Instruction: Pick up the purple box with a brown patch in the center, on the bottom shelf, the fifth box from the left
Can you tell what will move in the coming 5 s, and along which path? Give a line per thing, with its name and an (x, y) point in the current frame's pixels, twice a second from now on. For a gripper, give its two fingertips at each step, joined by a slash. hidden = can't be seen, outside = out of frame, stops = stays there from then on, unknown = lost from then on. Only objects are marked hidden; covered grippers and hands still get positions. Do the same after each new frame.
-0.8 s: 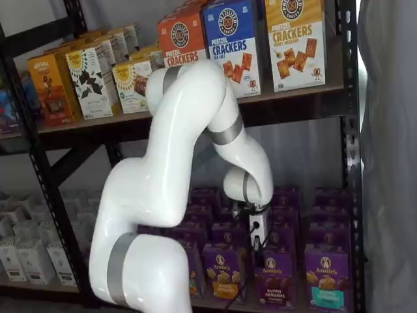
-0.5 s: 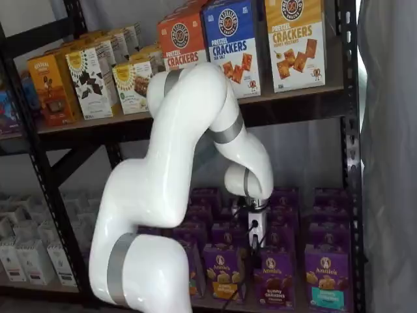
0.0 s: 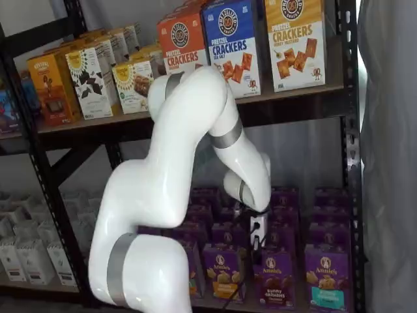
purple chocolate Bunny Grahams box: (274, 278) (274, 278) (274, 278) (274, 278) (274, 278) (274, 278) (274, 278) (274, 278) (273, 281) (266, 283) (260, 286)
gripper: (257, 262)/(260, 240) (262, 265)/(264, 243) (263, 270)/(265, 249) (264, 272)/(266, 251) (264, 270)/(266, 254) (264, 269)/(266, 255) (264, 268)/(265, 258) (264, 269)/(265, 259) (264, 270)/(265, 261) (257, 270)/(258, 261) (251, 272)/(252, 263)

